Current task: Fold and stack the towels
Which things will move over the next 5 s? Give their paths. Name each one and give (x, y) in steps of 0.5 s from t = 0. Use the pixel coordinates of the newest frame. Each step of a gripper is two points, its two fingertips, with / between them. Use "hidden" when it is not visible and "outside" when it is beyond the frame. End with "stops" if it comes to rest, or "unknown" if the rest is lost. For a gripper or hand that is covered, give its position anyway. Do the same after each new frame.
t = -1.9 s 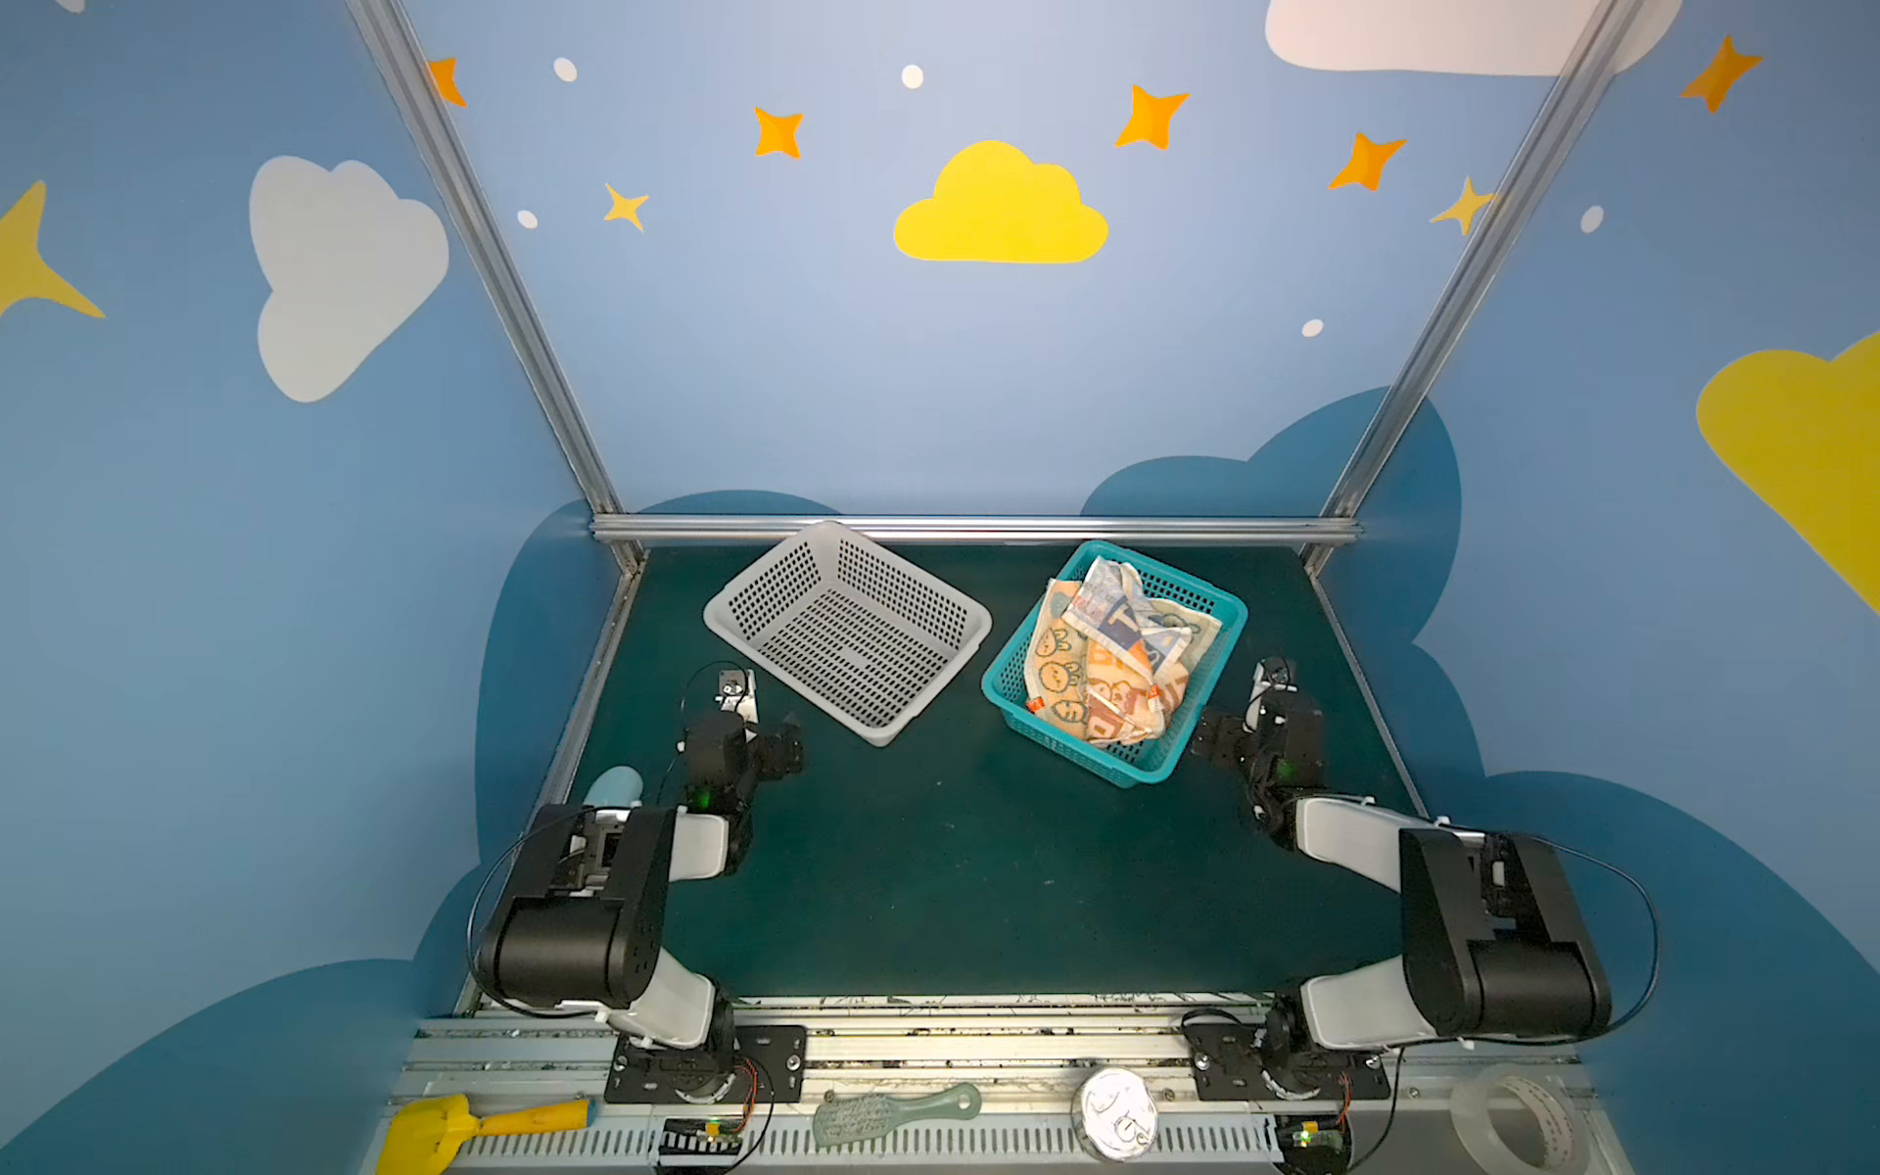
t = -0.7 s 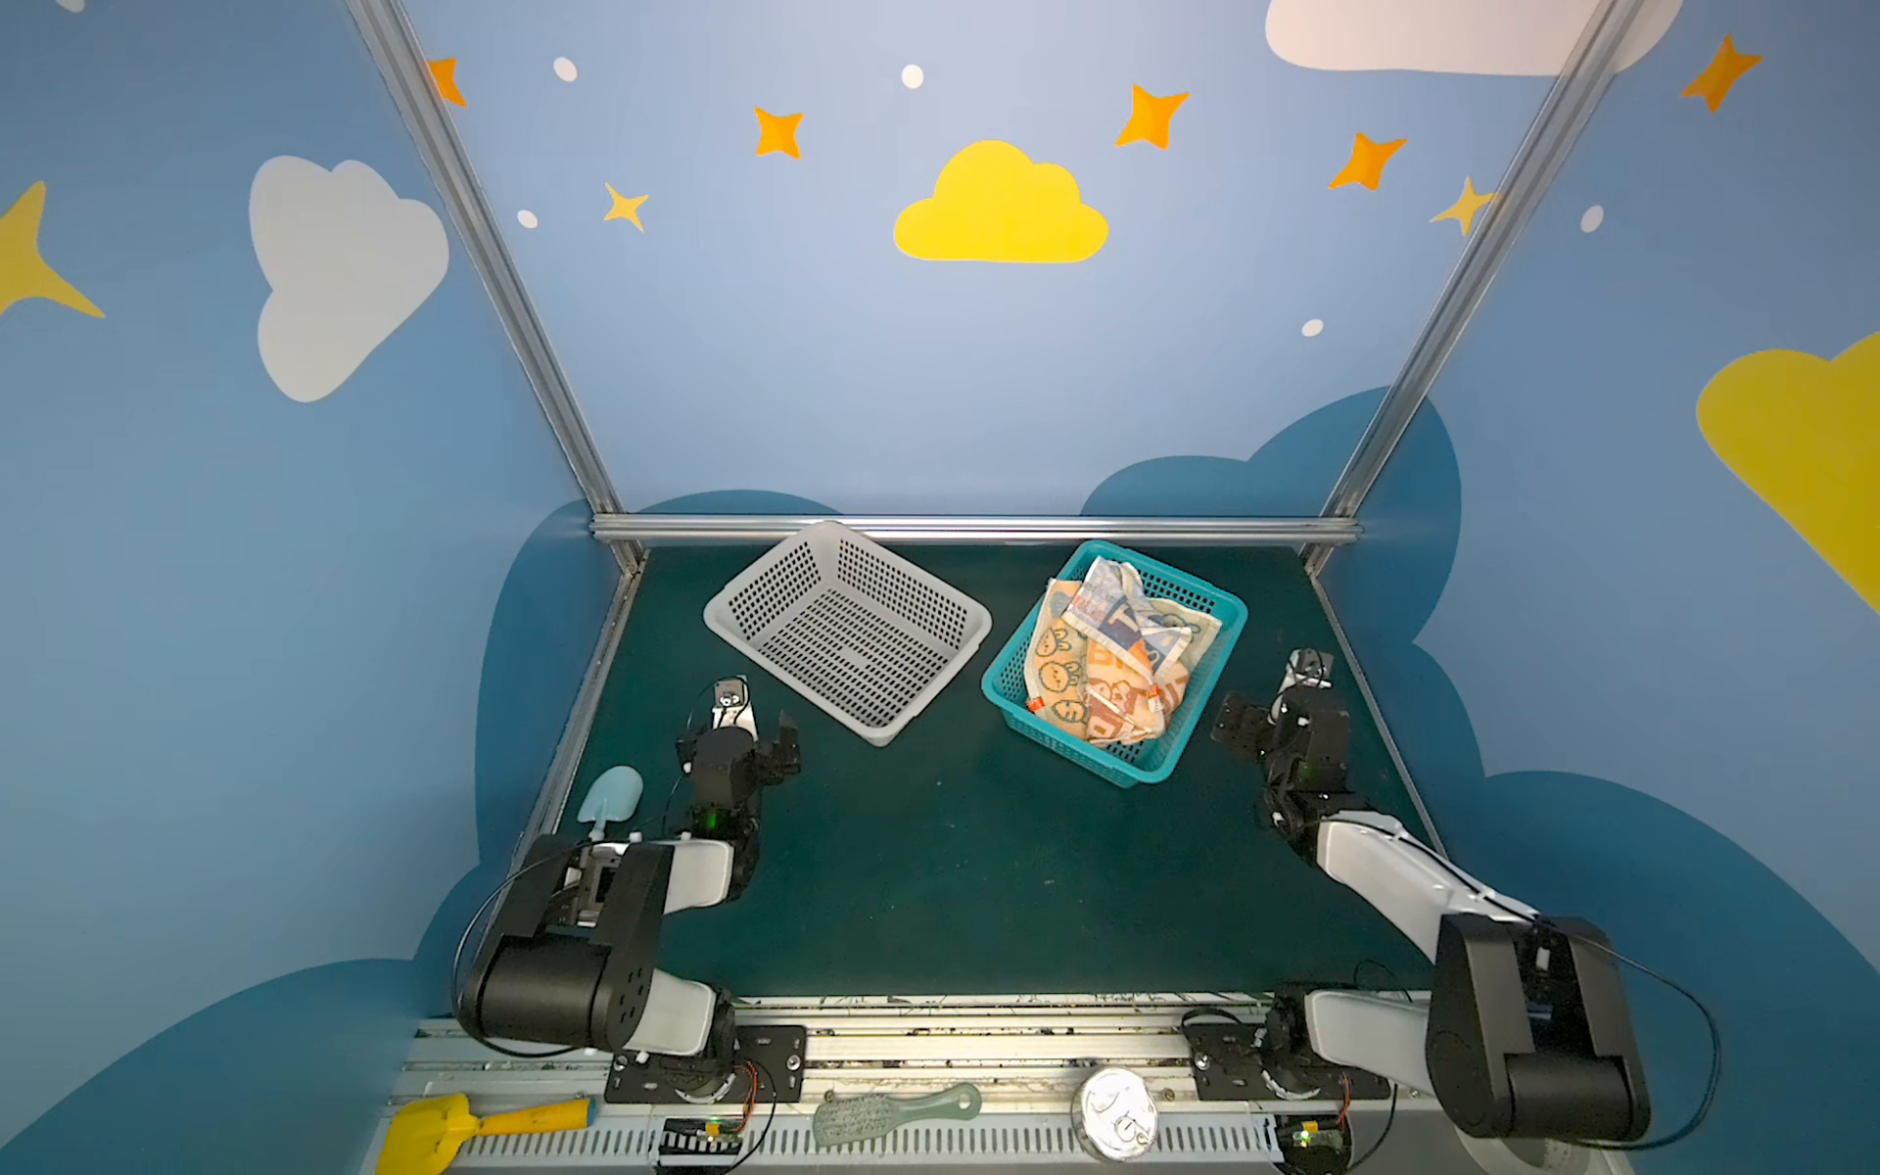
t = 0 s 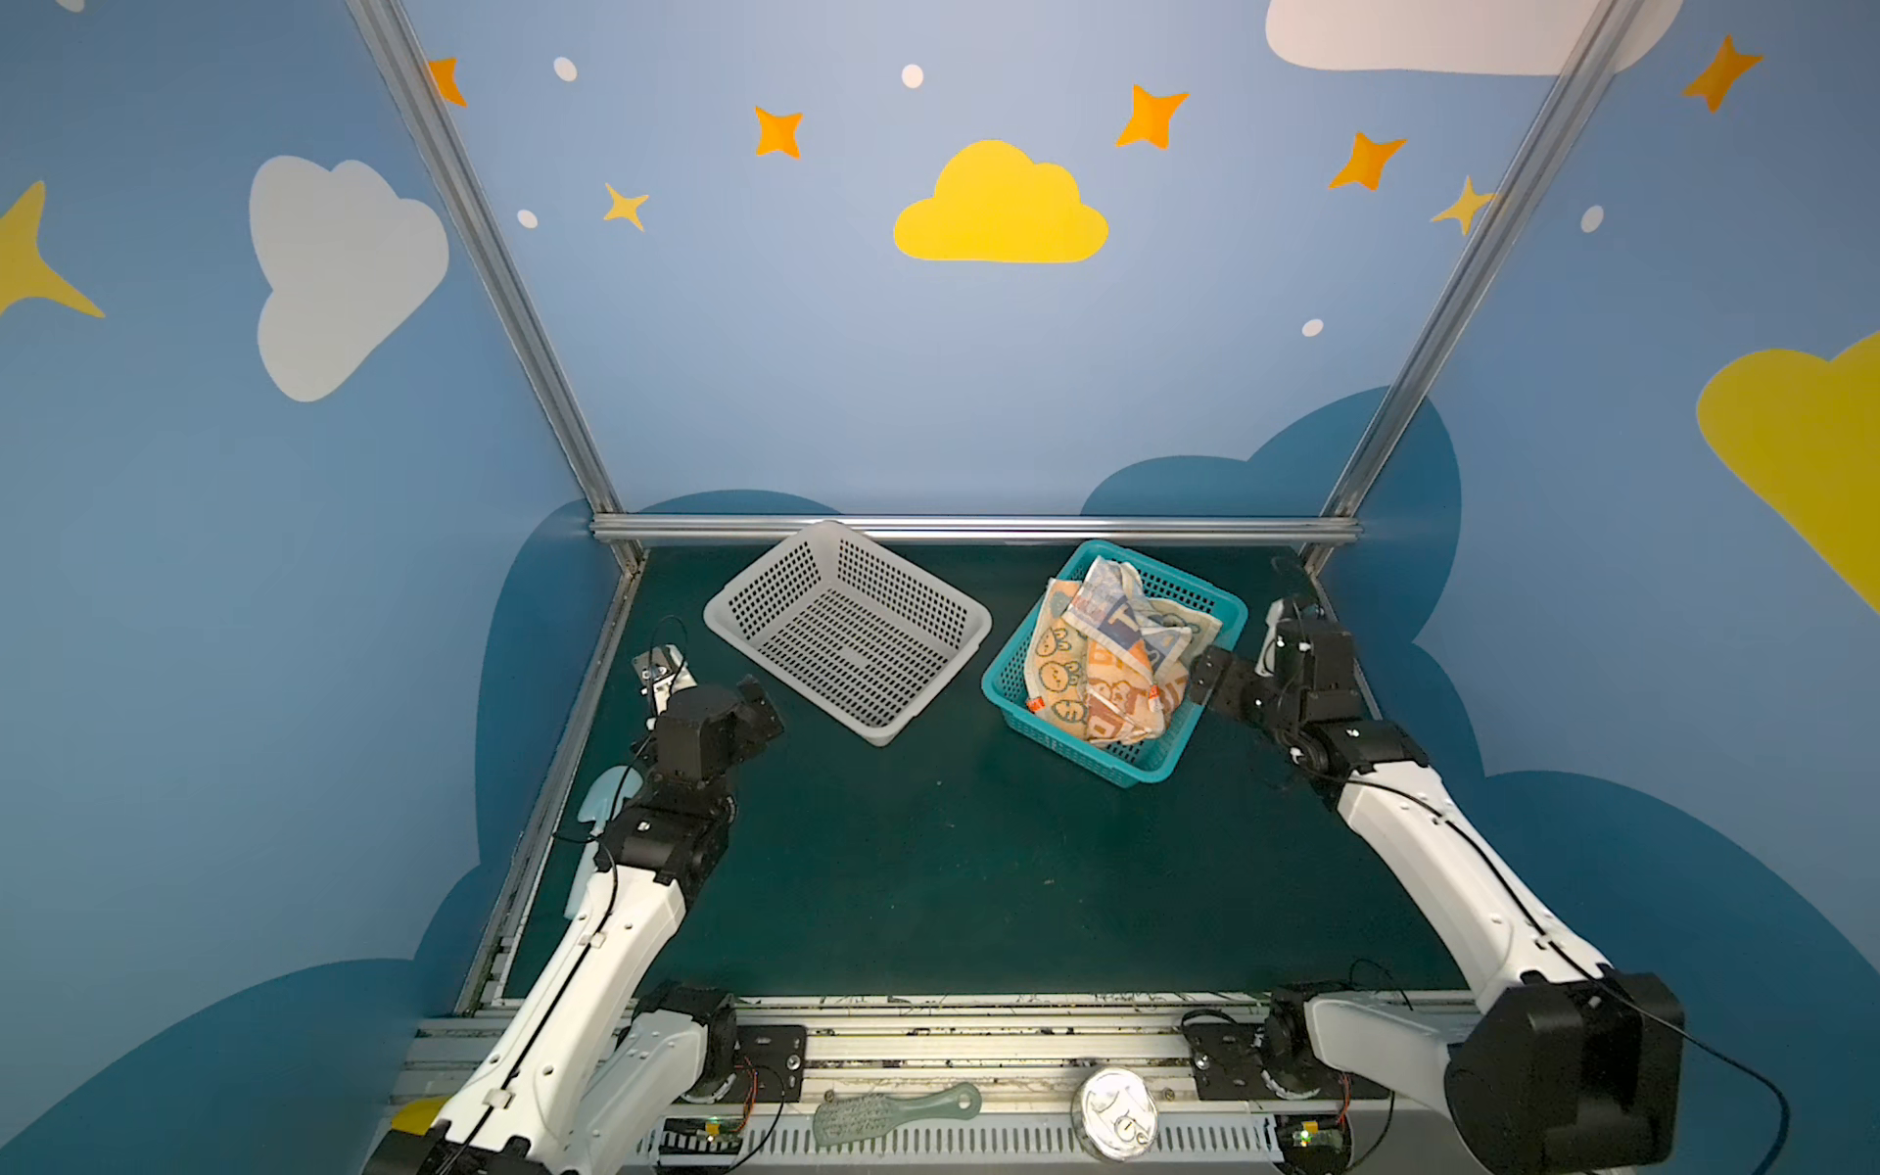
grey plastic basket: (846, 629) (846, 629) (846, 629) (836, 630) (776, 643) (778, 643) (781, 643) (825, 643) (744, 646) (715, 638) (709, 635)
robot's left gripper: (675, 719)/(748, 682) (781, 747)/(838, 711) (799, 785)/(843, 741) (799, 787)/(837, 740) (791, 789)/(827, 740) (750, 787)/(787, 728) (741, 752)/(773, 701) (765, 706)/(768, 701) (712, 716)/(713, 711) (692, 707)/(692, 702) (687, 725)/(692, 664)
robot's right gripper: (1200, 664)/(1268, 688) (987, 666)/(1051, 675) (917, 678)/(966, 691) (909, 686)/(933, 693) (892, 663)/(900, 666) (864, 656)/(926, 666) (1012, 648)/(1083, 652) (1103, 665)/(1175, 673) (1046, 681)/(1109, 680) (960, 671)/(1015, 654) (975, 678)/(1031, 662)

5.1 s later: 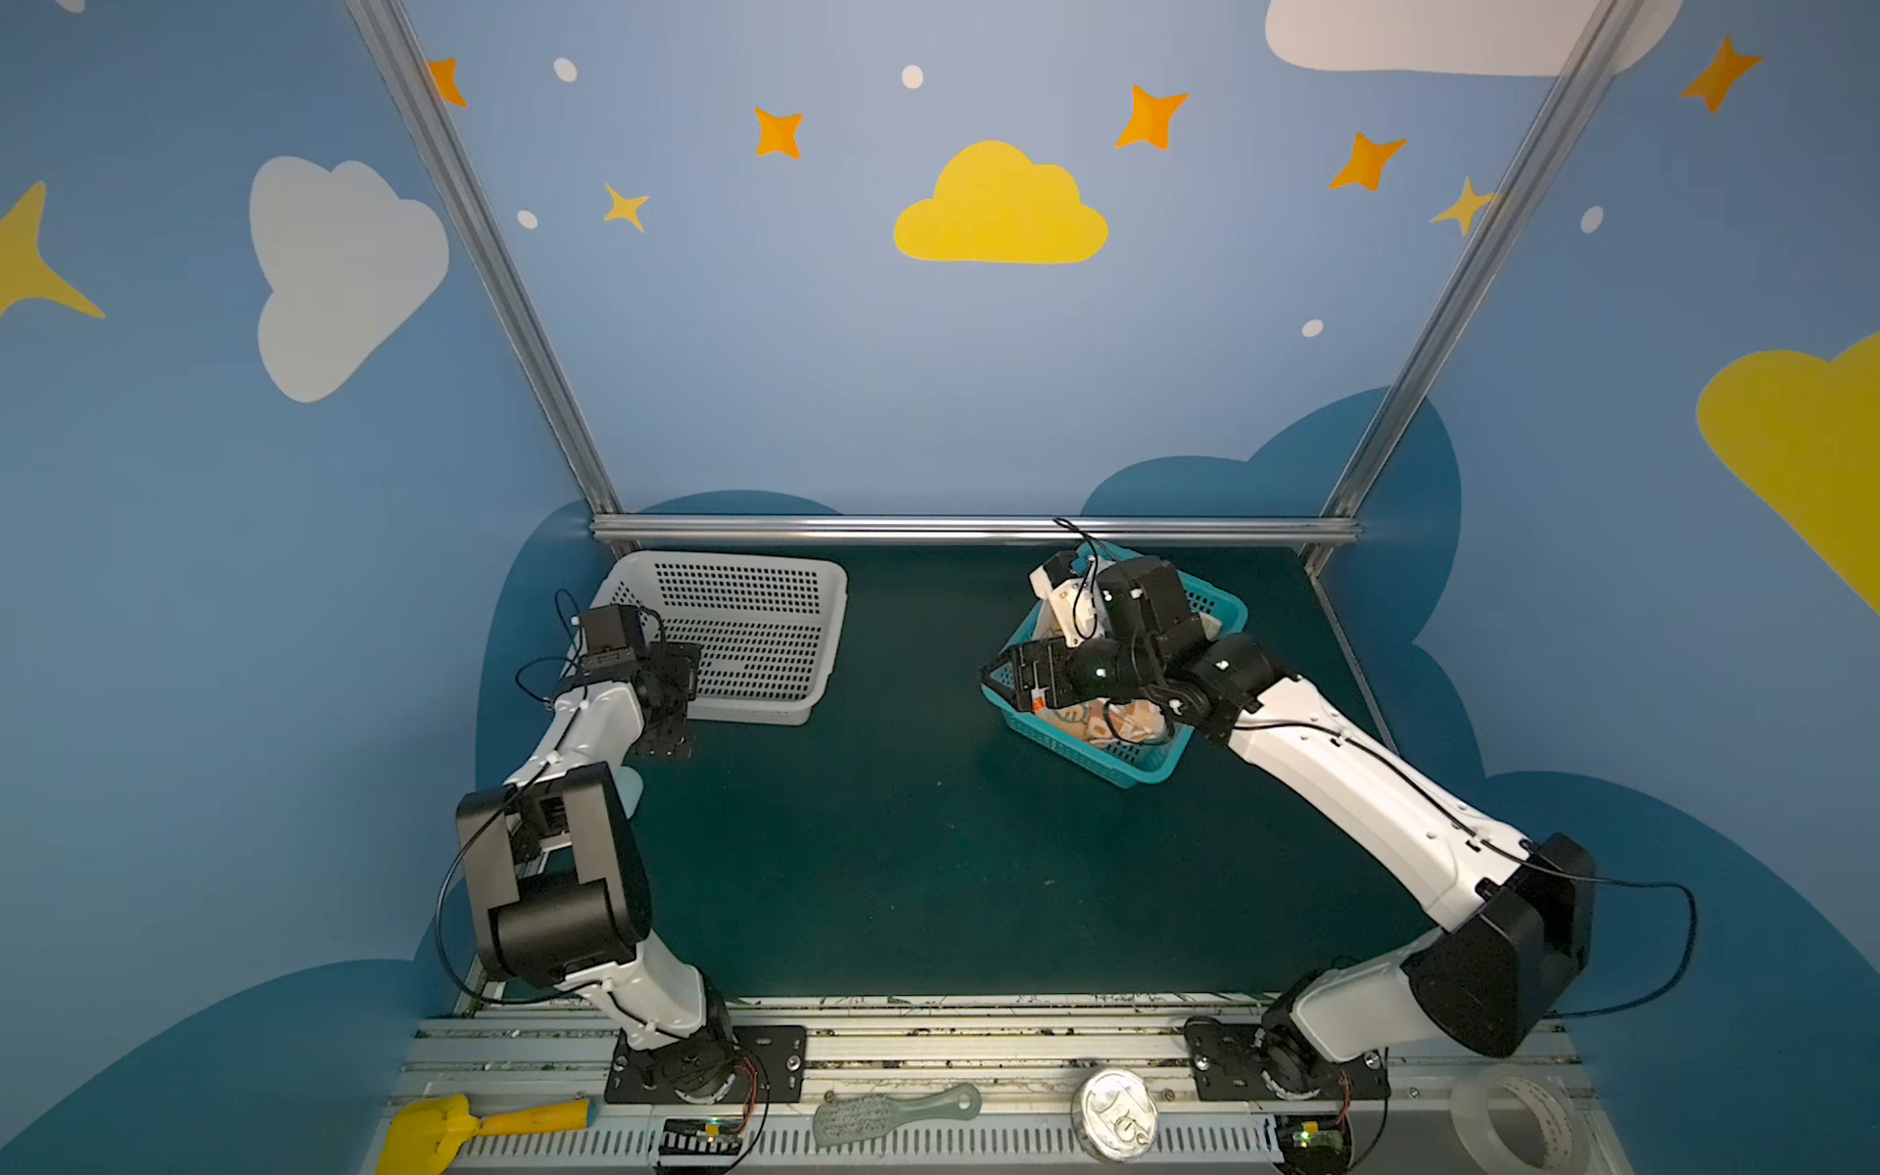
teal plastic basket: (1113, 664) (1113, 664) (1113, 664) (1119, 657) (1178, 640) (1269, 681) (1304, 672) stops
towel with RABBIT lettering: (1131, 643) (1131, 643) (1131, 643) (1129, 641) (1166, 634) (1253, 675) (1281, 666) stops
blue patterned towel: (1143, 646) (1143, 646) (1143, 646) (1142, 643) (1170, 628) (1259, 663) (1281, 655) stops
orange patterned towel: (1084, 673) (1084, 673) (1084, 673) (1090, 669) (1155, 670) (1250, 713) (1278, 705) stops
robot's left gripper: (688, 731)/(694, 663) (715, 729)/(742, 659) (807, 734)/(870, 700) (837, 734)/(906, 715) (878, 726)/(949, 718) (919, 703)/(992, 703) (940, 685)/(1011, 692) (949, 669)/(1021, 678) (957, 620)/(1031, 636) (1016, 580)/(1086, 606) (1035, 600)/(1101, 634)
robot's right gripper: (983, 673)/(1040, 660) (1029, 640)/(1090, 646) (992, 623)/(1040, 634) (995, 639)/(1018, 641) (1081, 673)/(1090, 673) (1172, 718)/(1181, 718) (1216, 711)/(1224, 709) (1218, 709)/(1237, 703) (1201, 675)/(1275, 673) (1244, 636)/(1303, 673) (1268, 644)/(1314, 686)

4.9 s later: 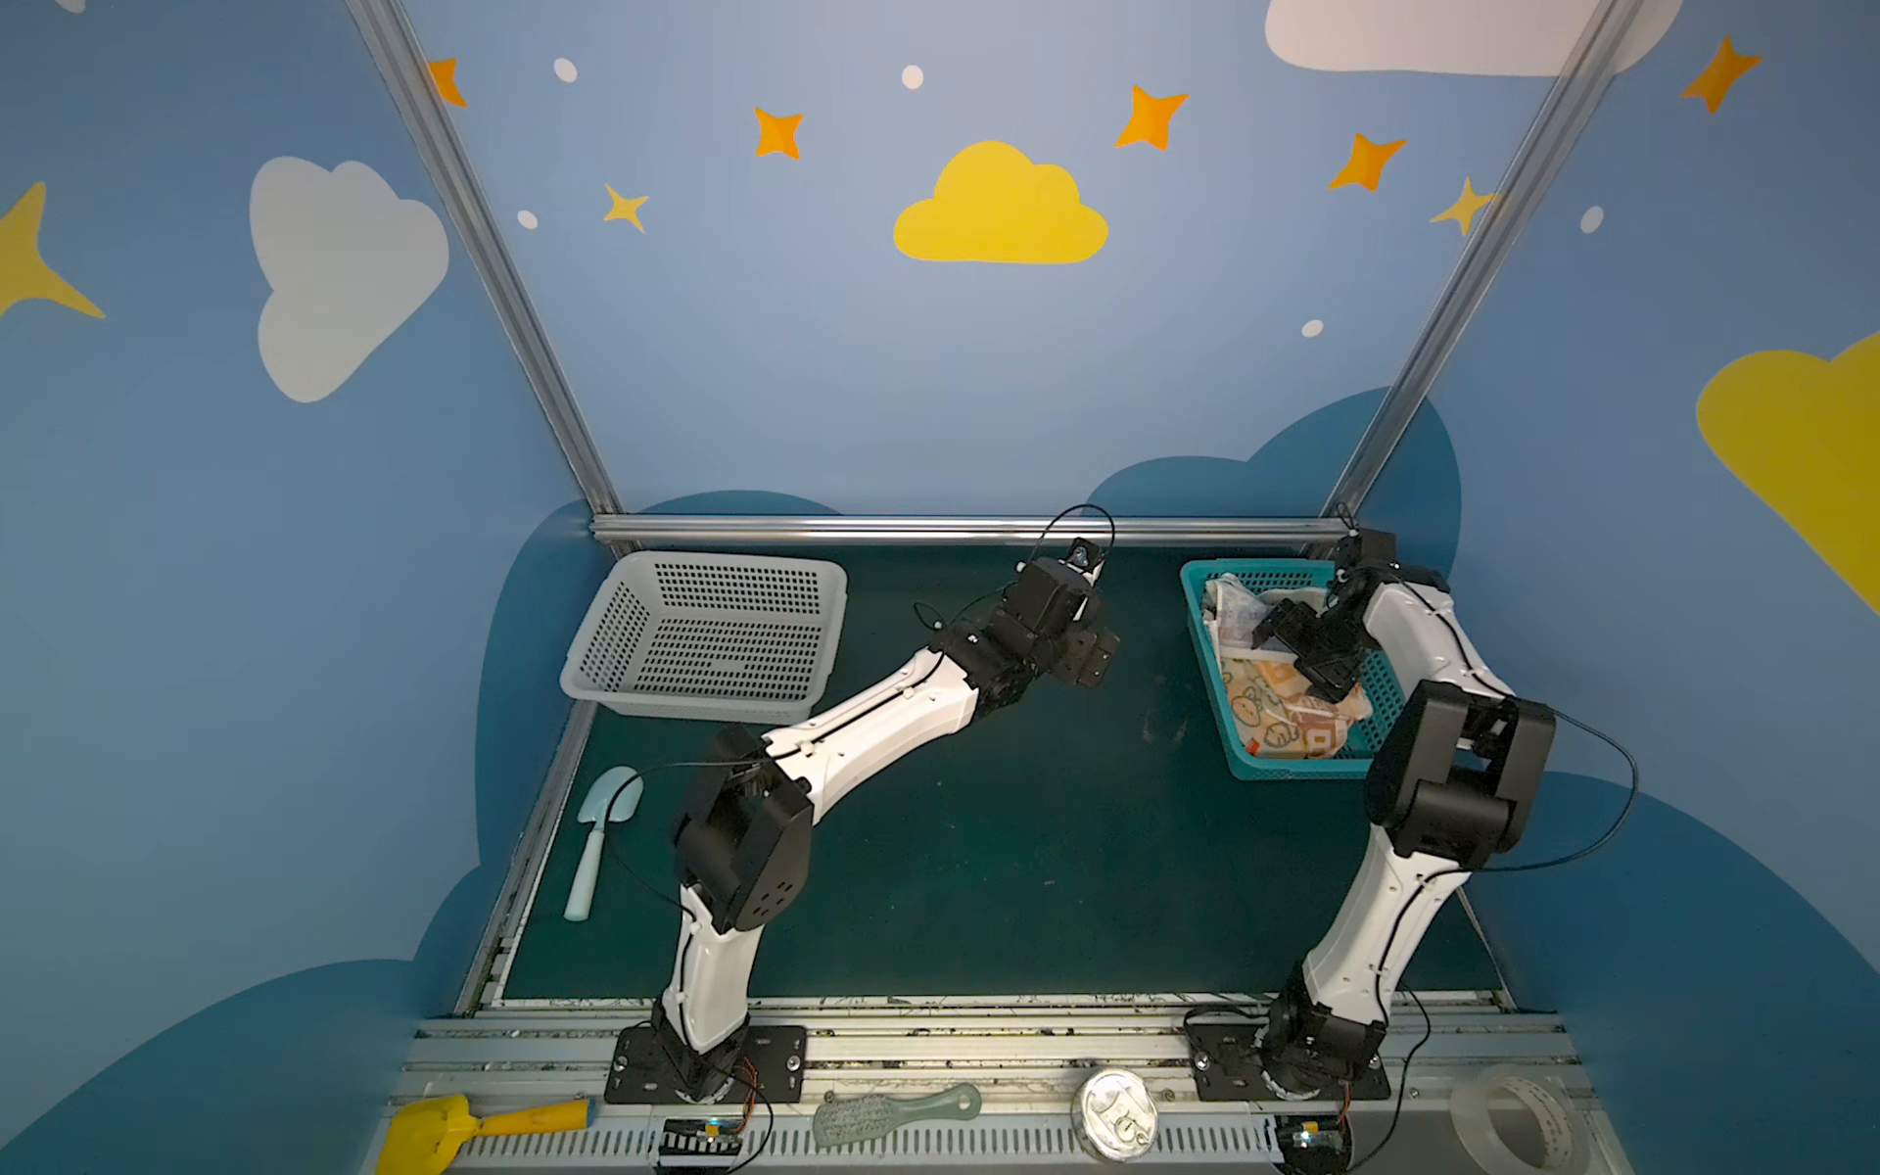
towel with RABBIT lettering: (1284, 661) (1284, 661) (1276, 651) (1237, 601) (1086, 592) (982, 668) (977, 716) stops
robot's left gripper: (1035, 599)/(1101, 633) (1034, 610)/(1098, 644) (1018, 606)/(1082, 638) (952, 603)/(1024, 623) (856, 639)/(932, 635) (811, 674)/(885, 660) (860, 728)/(926, 709) (925, 747)/(990, 733) (965, 767)/(1029, 755) (929, 759)/(990, 741) (955, 739)/(1018, 723)
robot's right gripper: (1258, 646)/(1305, 688) (1279, 643)/(1313, 679) (1297, 647)/(1297, 647) (1238, 569)/(1239, 569) (1011, 468)/(1011, 468) (991, 626)/(991, 626) (1010, 732)/(1016, 733) (1044, 722)/(1094, 733) (1087, 704)/(1141, 726) (1077, 719)/(1130, 741) (1072, 716)/(1124, 739)

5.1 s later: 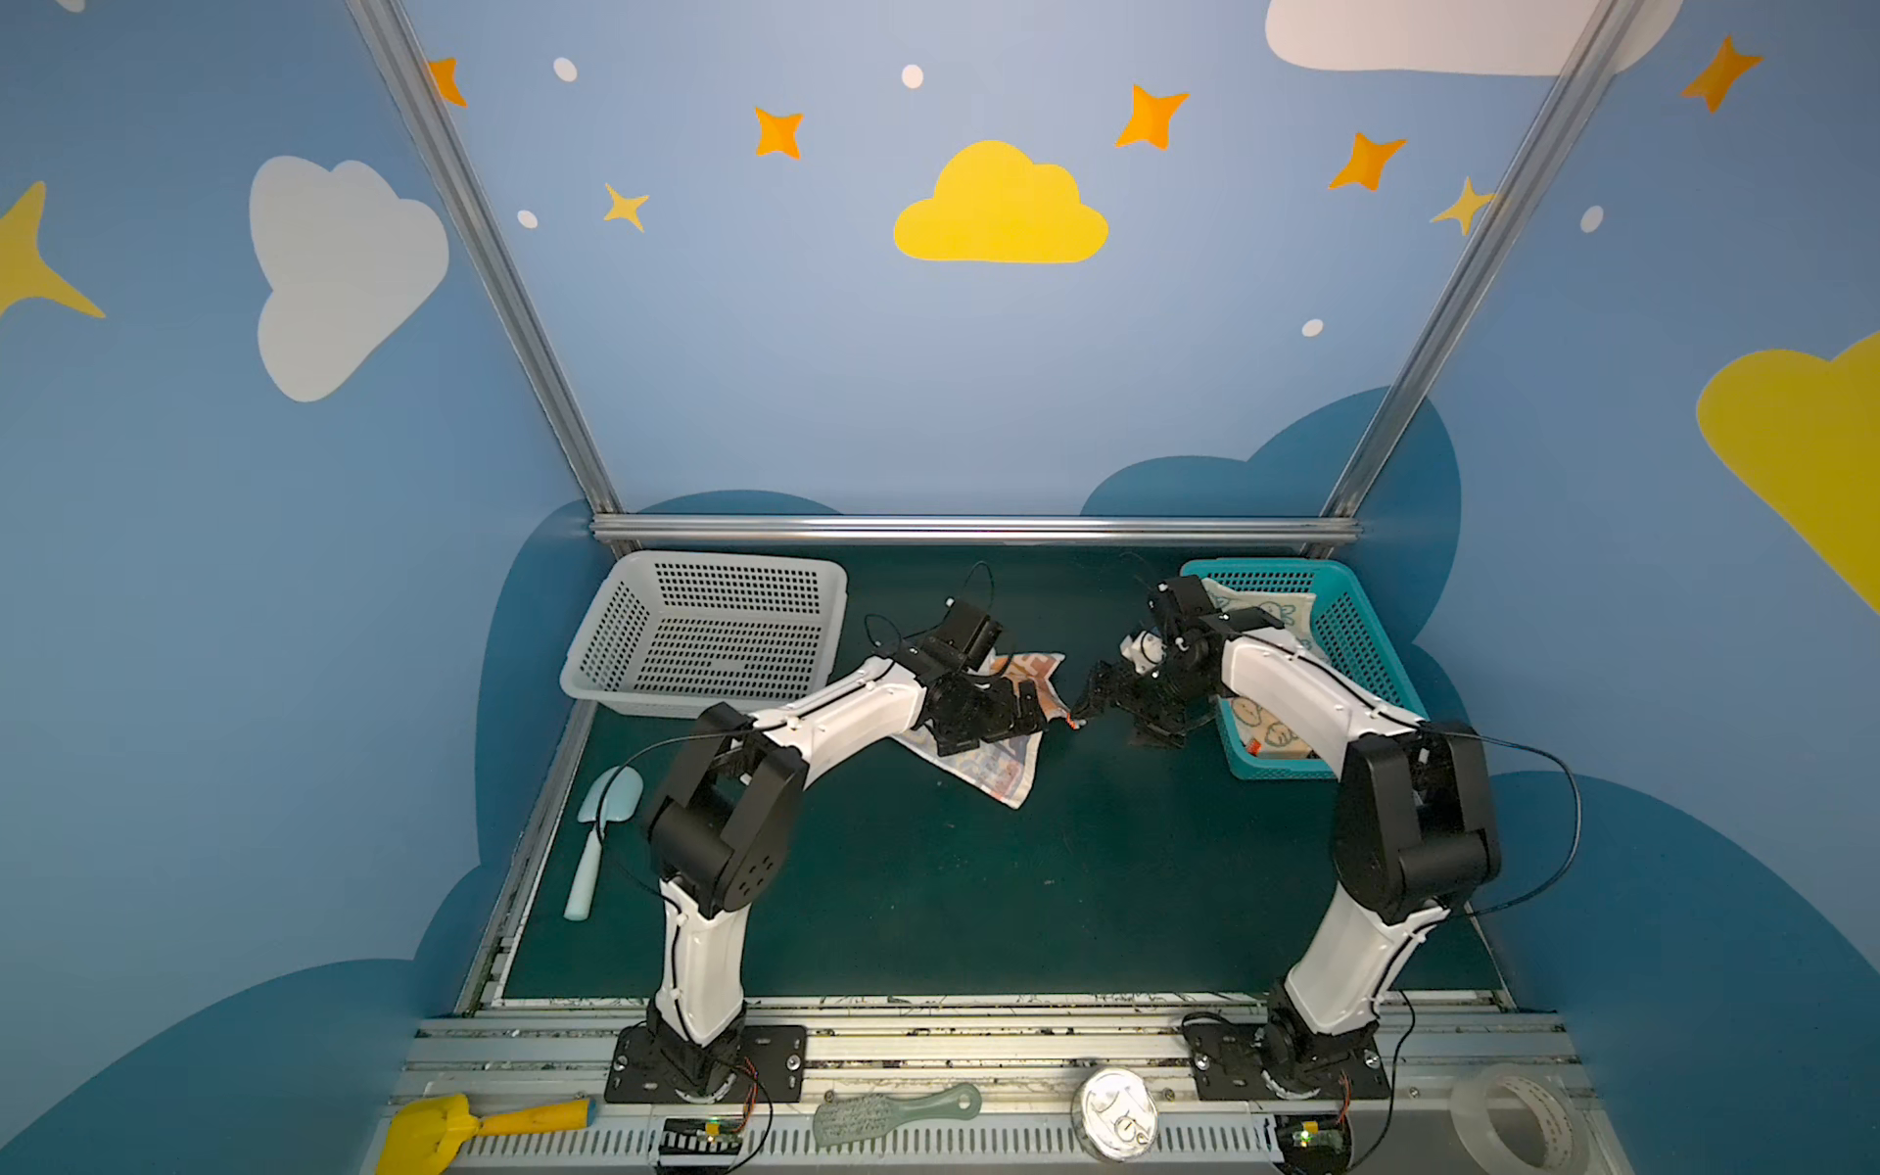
towel with RABBIT lettering: (984, 720) (982, 719) (968, 711) (952, 708) stops
robot's left gripper: (978, 737)/(1040, 721) (968, 761)/(1026, 740) (917, 741)/(972, 715) (897, 736)/(957, 716) (927, 753)/(990, 738) (919, 771)/(982, 755) (907, 780)/(969, 762) (895, 784)/(955, 763) (882, 785)/(946, 769) (871, 800)/(931, 797) (876, 793)/(912, 796)
robot's right gripper: (1075, 715)/(1126, 739) (1078, 711)/(1130, 734) (1068, 726)/(1119, 751) (1018, 741)/(1065, 769) (1016, 719)/(1056, 755) (1017, 725)/(1049, 745) (1030, 734)/(1045, 741) (1038, 736)/(1038, 736) (1052, 737)/(1052, 737) (1047, 738)/(1050, 738) (1040, 740)/(1067, 743)

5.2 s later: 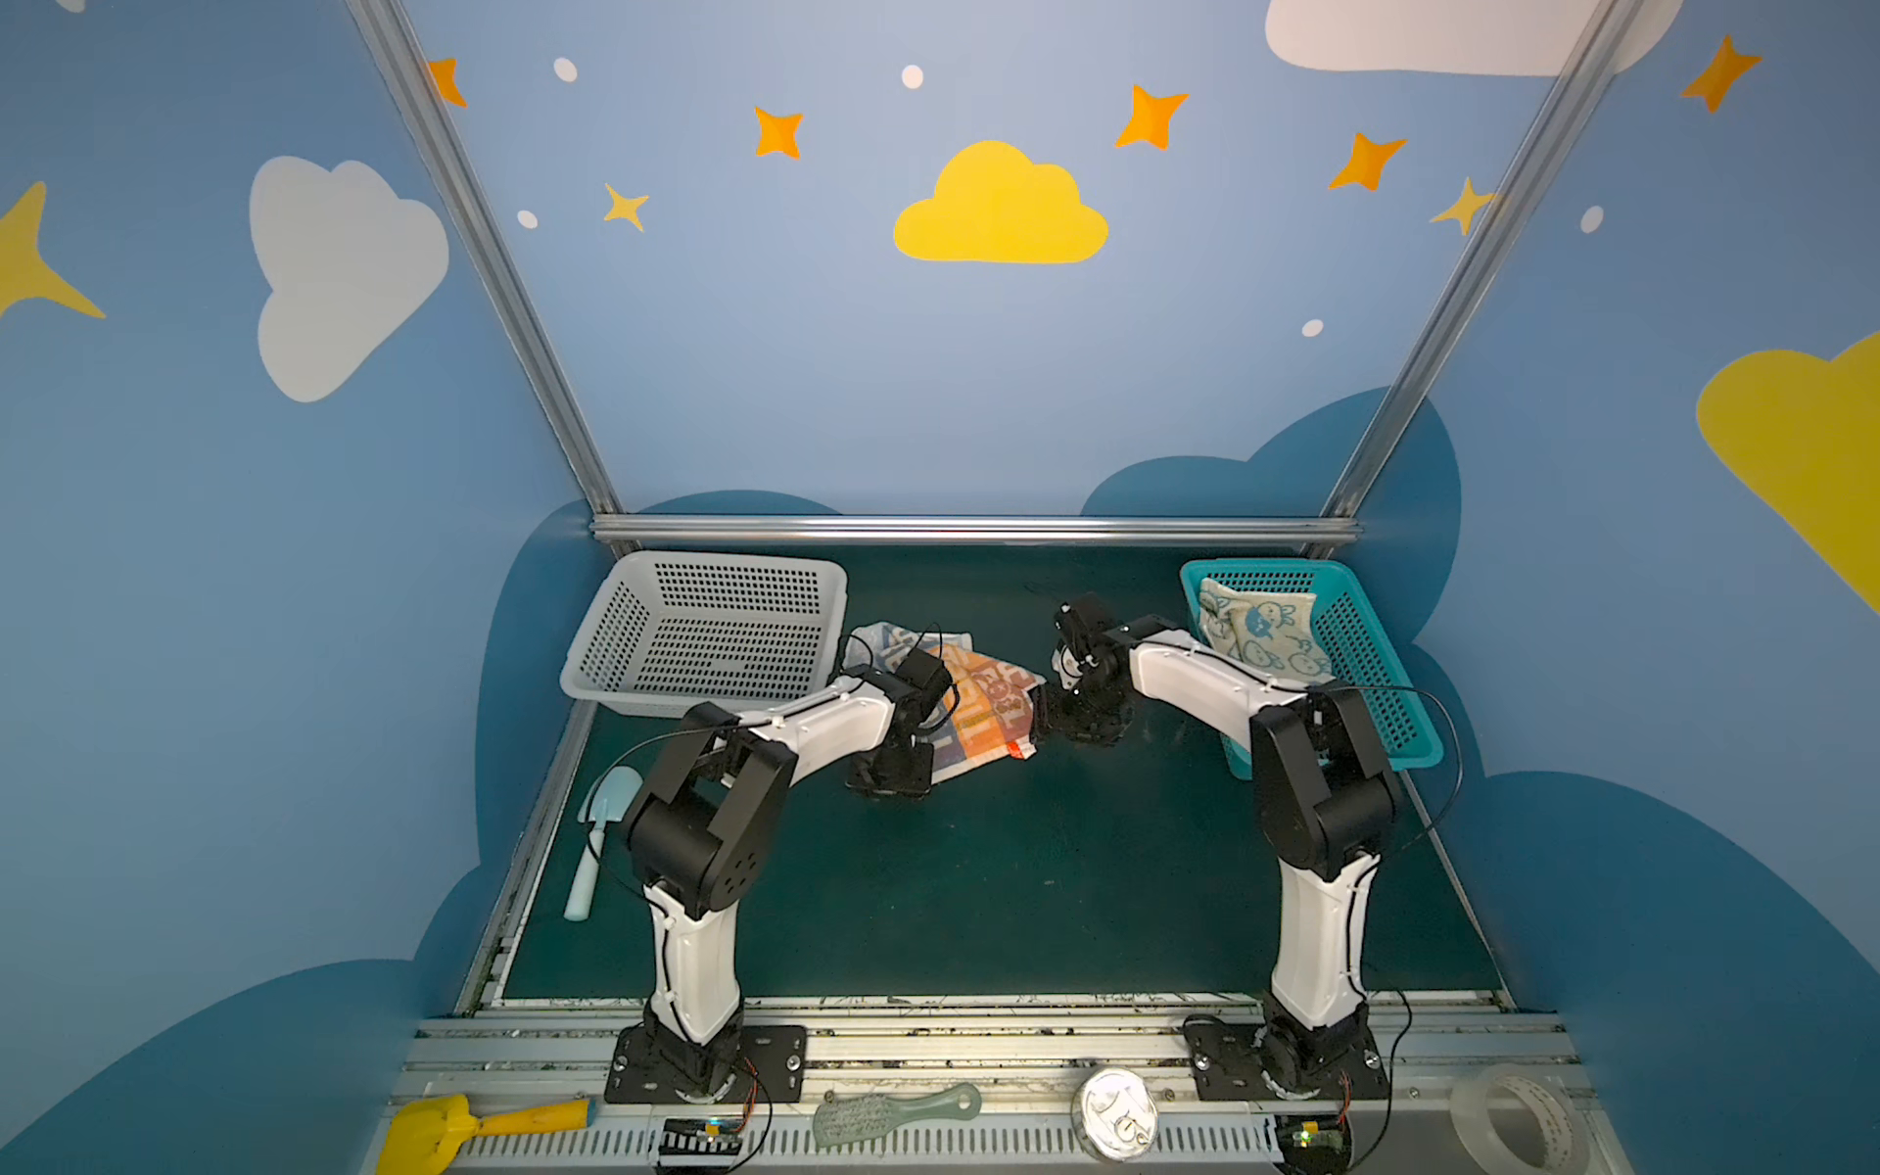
towel with RABBIT lettering: (943, 705) (943, 705) (943, 705) (941, 703) (940, 702) (950, 673) (979, 613) (1014, 592) (1023, 658) (1002, 710) (994, 709)
robot's left gripper: (880, 792)/(909, 794) (899, 789)/(902, 789) (900, 789)/(901, 789) (900, 789)/(901, 789) (900, 789)/(901, 789) (895, 721)/(896, 721) (880, 529)/(881, 529) (895, 489)/(896, 489) (899, 526)/(900, 526) (913, 553)/(914, 553) (921, 591)/(922, 591)
robot's right gripper: (1032, 739)/(1071, 743) (1022, 732)/(1072, 737) (1018, 724)/(1060, 728) (1019, 736)/(1037, 736) (1031, 739)/(1031, 739) (1027, 681)/(1027, 681) (1080, 521)/(1081, 521) (1151, 477)/(1151, 477) (1183, 513)/(1183, 513) (1108, 545)/(1108, 545) (1090, 580)/(1090, 580)

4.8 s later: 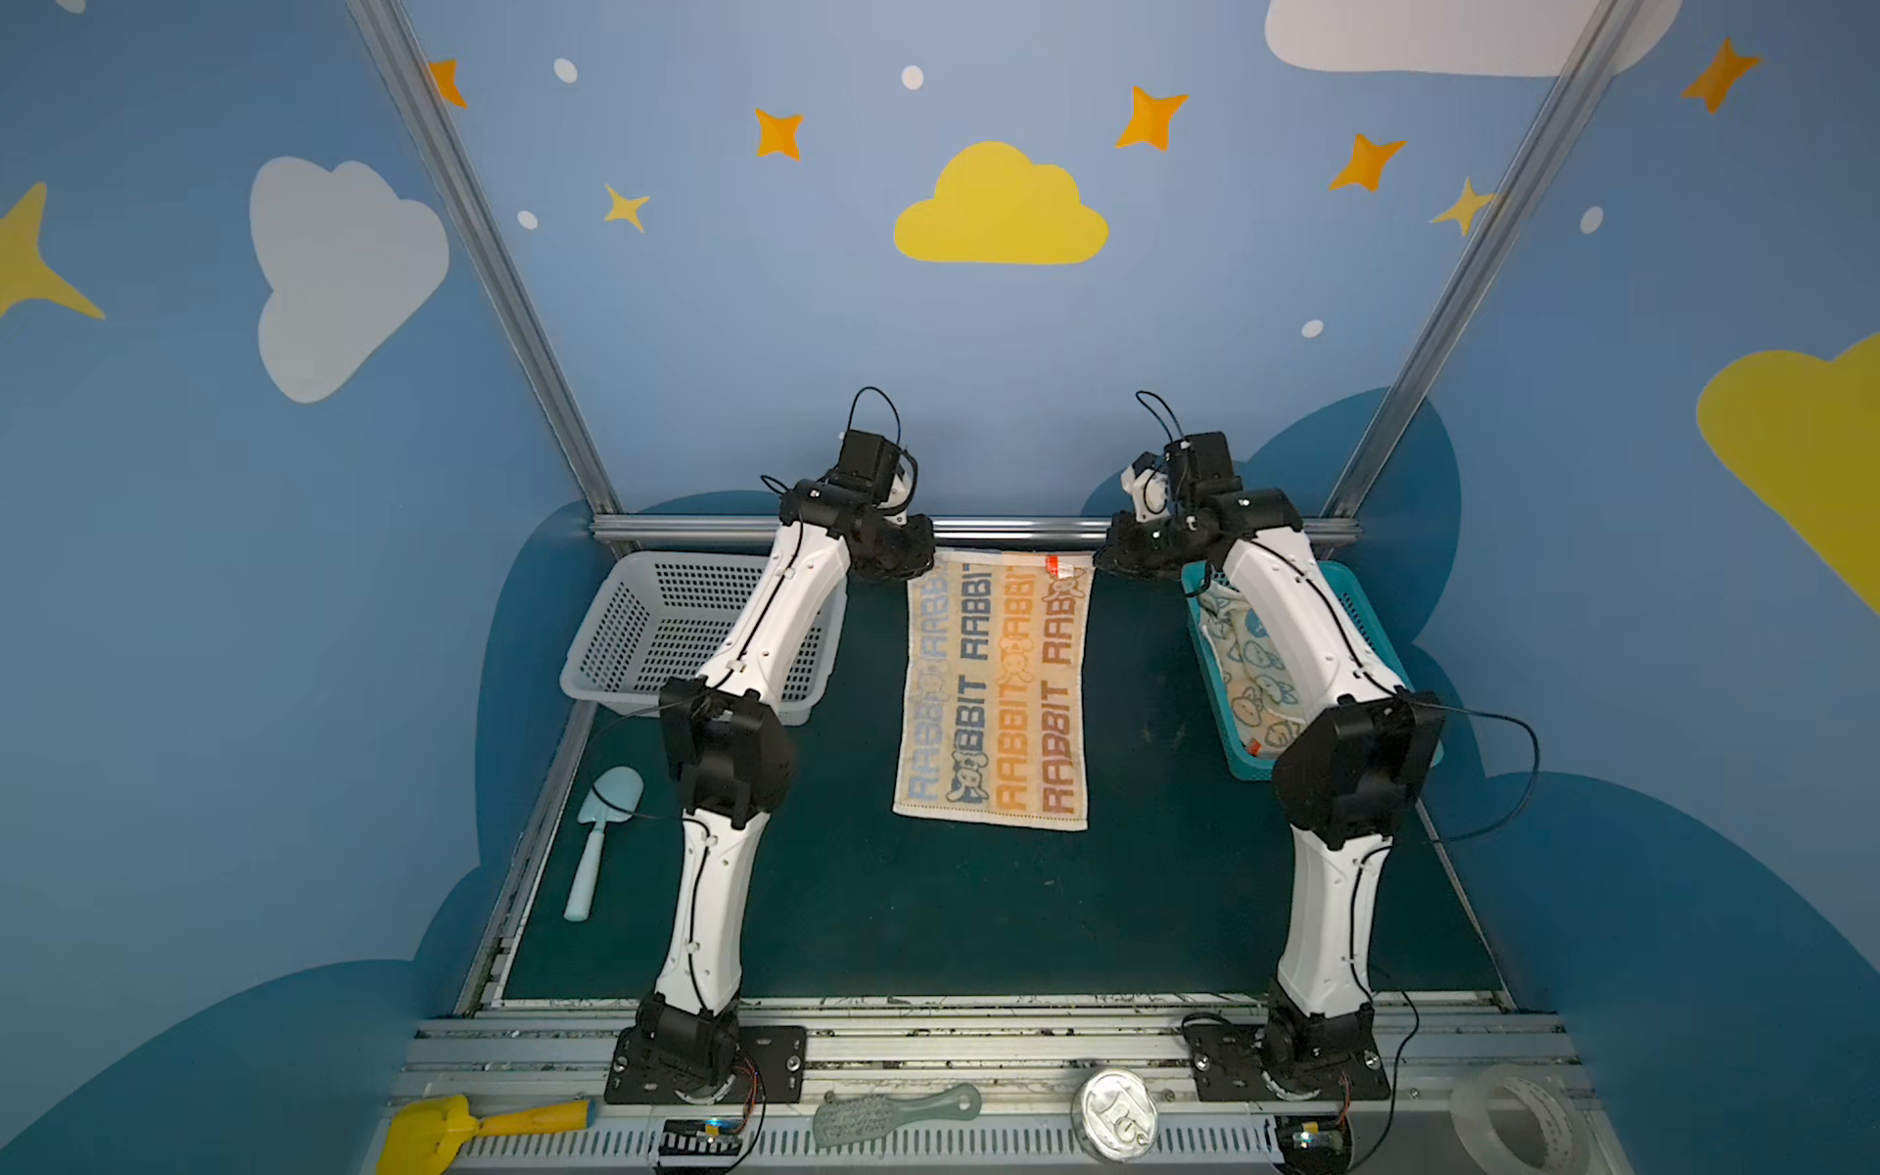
towel with RABBIT lettering: (996, 690) (993, 728) (992, 737) (989, 713) (985, 704) (985, 710) stops
robot's left gripper: (923, 561)/(924, 560) (917, 663)/(918, 663) (907, 751)/(908, 751) (908, 758)/(909, 758) (905, 687)/(906, 687) (902, 740)/(903, 740) (918, 775)/(918, 775) (912, 788)/(933, 786) (916, 740)/(981, 731) (933, 768)/(988, 742) (930, 778)/(982, 750)
robot's right gripper: (1097, 556)/(1097, 556) (1089, 649)/(1089, 649) (1082, 745)/(1082, 745) (1069, 770)/(1069, 770) (1069, 693)/(1069, 693) (1081, 737)/(1082, 737) (1082, 769)/(1082, 769) (1080, 774)/(1080, 774) (1069, 746)/(1101, 760) (1024, 703)/(1064, 729) (1028, 728)/(1066, 756)

